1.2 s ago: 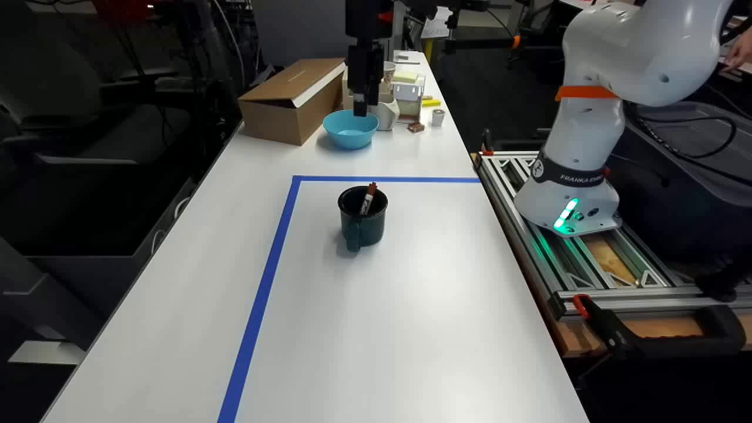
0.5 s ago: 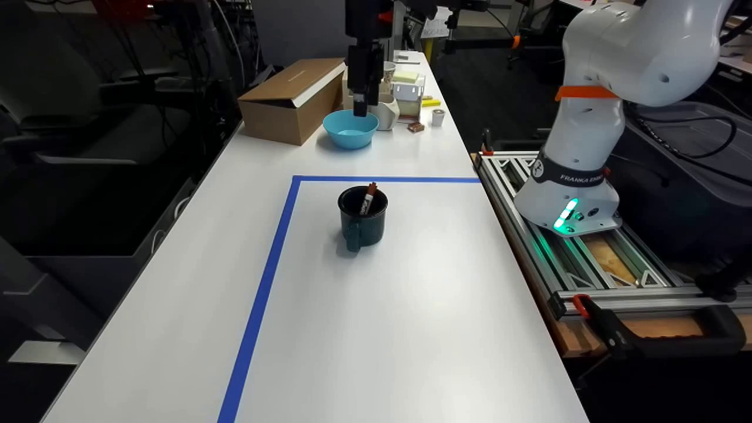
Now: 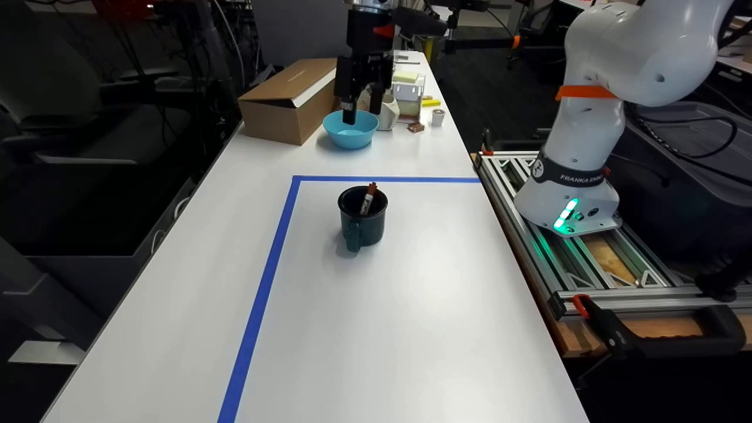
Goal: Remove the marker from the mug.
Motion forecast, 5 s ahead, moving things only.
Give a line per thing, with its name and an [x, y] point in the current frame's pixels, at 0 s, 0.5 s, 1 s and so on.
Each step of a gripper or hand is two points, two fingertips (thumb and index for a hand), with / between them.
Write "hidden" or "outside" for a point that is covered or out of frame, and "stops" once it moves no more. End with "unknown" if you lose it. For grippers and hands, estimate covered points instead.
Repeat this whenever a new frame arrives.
gripper: [373, 113]/[350, 123] [376, 135]/[340, 141] [371, 141]/[331, 144] [374, 143]/[331, 139] [380, 161]/[339, 150] [387, 181]/[349, 169] [388, 198]/[351, 184] [386, 203]/[352, 188] [372, 203]/[348, 192] [369, 204]/[351, 194] [373, 208]/[356, 199]

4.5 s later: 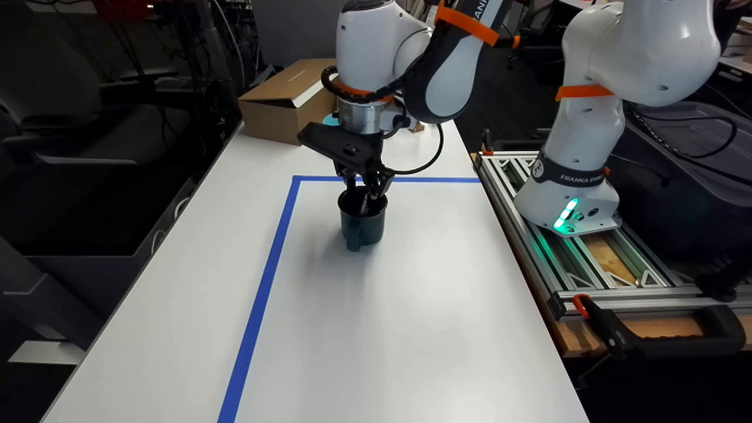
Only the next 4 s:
marker with red-brown cap: [364, 207] [363, 206] [361, 204] [358, 195] [345, 162] [329, 153] [341, 182] [340, 186] [340, 189]
human hand: outside outside outside [723, 13]/[719, 24] [721, 9]/[717, 21] [716, 15]/[711, 27] [710, 20]/[705, 32] [713, 18]/[713, 30] [716, 16]/[719, 28]
gripper: [369, 204]/[351, 194] [373, 208]/[357, 199] [369, 207]/[362, 203] [370, 192]/[363, 188] [353, 152]/[346, 147] [337, 149]/[332, 143] [348, 180]/[344, 176] [353, 190]/[344, 182] [365, 181]/[344, 163]

